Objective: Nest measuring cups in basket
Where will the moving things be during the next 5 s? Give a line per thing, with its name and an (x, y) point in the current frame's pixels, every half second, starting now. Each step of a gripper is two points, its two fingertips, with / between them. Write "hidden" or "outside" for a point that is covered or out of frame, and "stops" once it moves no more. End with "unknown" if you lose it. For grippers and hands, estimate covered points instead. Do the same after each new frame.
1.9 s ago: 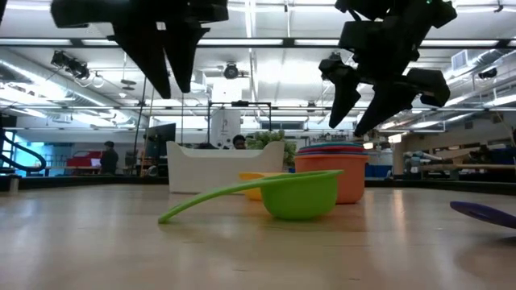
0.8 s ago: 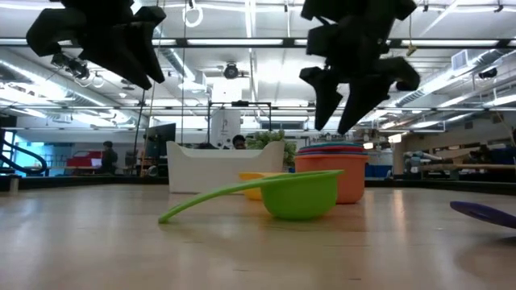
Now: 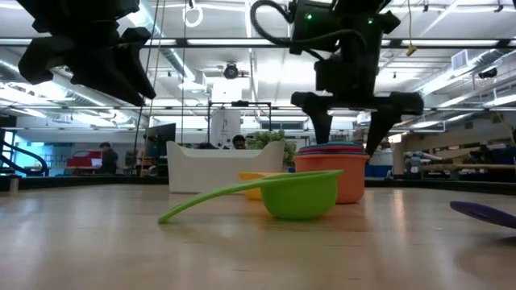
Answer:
robot's left gripper: (155, 97)/(144, 104) (158, 95)/(147, 101) (159, 93)/(150, 99) (166, 88)/(160, 91) (174, 89)/(171, 91) (177, 88)/(174, 90) (177, 89)/(174, 91) (177, 89)/(174, 91) (178, 87)/(175, 88) (195, 64)/(193, 64) (195, 65)/(194, 63)
robot's right gripper: (365, 164)/(324, 157) (358, 167)/(318, 158) (356, 161)/(319, 150) (320, 126)/(300, 122) (298, 122)/(294, 126) (298, 157)/(292, 160) (329, 167)/(320, 169) (341, 134)/(331, 138) (365, 139)/(347, 142) (377, 143)/(348, 147) (376, 163)/(346, 159)

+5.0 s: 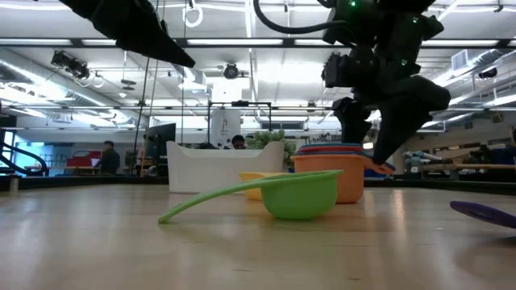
yellow measuring cup: (272, 184) (272, 184) (269, 184) (269, 184) (269, 184) (269, 184) (269, 184) (269, 184) (269, 184) (263, 174) (251, 149)
robot's left gripper: (195, 65)/(194, 63) (195, 65)/(193, 64) (195, 65)/(193, 64) (192, 51)/(180, 47) (200, 74)/(182, 74) (206, 93)/(193, 90) (236, 131)/(228, 134) (257, 152)/(248, 157) (257, 164)/(246, 170) (247, 191)/(237, 197) (238, 180)/(237, 181)
robot's right gripper: (376, 163)/(346, 159) (373, 162)/(350, 161) (369, 162)/(351, 160) (371, 146)/(353, 148) (392, 137)/(379, 140) (386, 124)/(378, 126) (395, 144)/(385, 140) (422, 148)/(403, 143) (421, 137)/(401, 138) stops

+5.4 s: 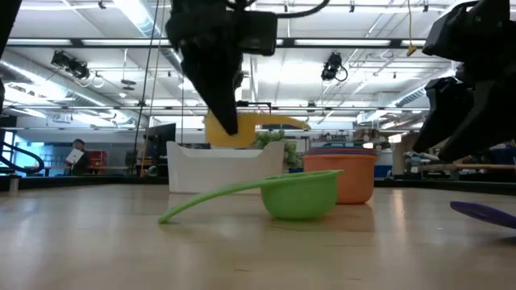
orange measuring cup: (339, 178) (324, 177) (309, 177) (300, 176) stops
blue measuring cup: (339, 171) (325, 170) (310, 170) (302, 169) stops
pink measuring cup: (340, 168) (326, 167) (311, 167) (302, 167) stops
teal measuring cup: (341, 164) (326, 163) (312, 163) (303, 163) stops
yellow measuring cup: (242, 128) (247, 117) (252, 106) (268, 98) (300, 108) (303, 131) (304, 153) (305, 157) stops
robot's left gripper: (235, 135)/(235, 135) (256, 111)/(256, 111) (257, 105)/(257, 105) (261, 104)/(261, 103) (315, 109)/(317, 109) (320, 134)/(323, 132) (316, 138)/(327, 133) (334, 96)/(344, 88) (299, 80)/(300, 69) (306, 86)/(316, 73) (311, 130)/(316, 122)
robot's right gripper: (440, 160)/(416, 151) (412, 185)/(399, 173) (351, 187)/(345, 185) (380, 159)/(362, 159) (407, 128)/(395, 125) (424, 122)/(407, 120) (425, 118)/(407, 116) (420, 119)/(396, 119) (382, 134)/(363, 127) (378, 139)/(363, 133) (413, 142)/(390, 139)

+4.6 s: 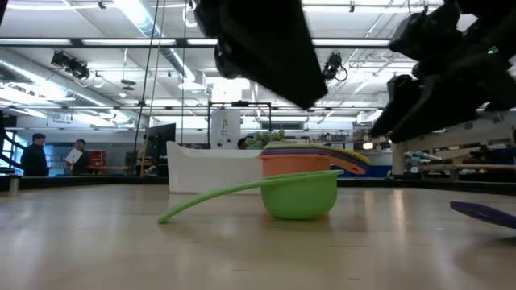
green measuring cup: (282, 194) (282, 194) (282, 194) (282, 194) (278, 194) (271, 195) (259, 196) (337, 110) (331, 101) (322, 119) (312, 136)
robot's left gripper: (311, 102)/(323, 90) (314, 131)/(313, 126) (272, 140)/(239, 156) (280, 139)/(246, 153) (281, 166)/(248, 176) (268, 191)/(245, 195) (259, 195)/(255, 196) (306, 132)/(303, 133) (336, 104)/(338, 103) (310, 126)/(312, 126) (316, 142)/(321, 140)
robot's right gripper: (389, 141)/(371, 136) (416, 141)/(392, 138) (417, 136)/(394, 135) (404, 123)/(390, 133) (393, 112)/(386, 127) (390, 110)/(384, 125) (395, 111)/(386, 126) (420, 127)/(406, 134) (440, 133)/(427, 138) (468, 126)/(441, 131) (482, 121)/(449, 128)

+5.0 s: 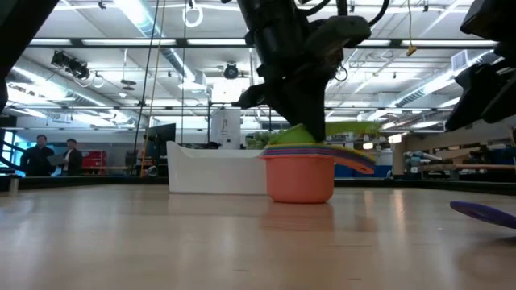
green measuring cup: (312, 136) (314, 152) (314, 152) (314, 152) (311, 152) (309, 153) (310, 153) (310, 153) (310, 153) hidden hidden
robot's left gripper: (316, 142)/(321, 140) (312, 141)/(325, 137) (302, 99)/(310, 97) (297, 83)/(305, 82) (298, 82)/(305, 79) (297, 82)/(305, 79) (313, 94)/(318, 94) (367, 107)/(366, 114) (446, 145)/(442, 166) (479, 164)/(475, 192) (483, 191)/(472, 221)
robot's right gripper: (482, 121)/(449, 128) (460, 112)/(428, 116) (405, 124)/(379, 120) (370, 143)/(348, 133) (354, 162)/(337, 145) (363, 165)/(340, 151) (416, 130)/(385, 130) outside/(499, 135) outside outside outside

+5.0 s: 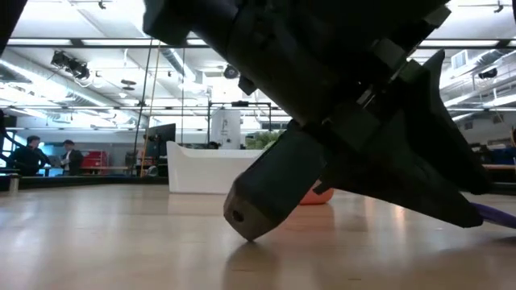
purple measuring spoon: (504, 217) (508, 217) (485, 151) (455, 144) (445, 129) (449, 109) (449, 109) (455, 103) (468, 111) (464, 120) (458, 118)
robot's left gripper: (483, 191)/(472, 221) (474, 222)/(473, 225) (461, 107)/(461, 107) (402, 114)/(402, 114) (400, 85)/(400, 85) (402, 68)/(402, 68) (404, 63)/(404, 63) (413, 58)/(413, 58) (414, 57)/(415, 57) (390, 72)/(397, 65) (339, 57)/(349, 59)
robot's right gripper: outside outside outside/(486, 55) (489, 51)/(432, 70) (475, 55)/(410, 63) (441, 80)/(394, 83) (430, 119)/(396, 118) (424, 129)/(412, 128) (424, 132)/(423, 132) (426, 139)/(426, 139) (408, 119)/(408, 119)

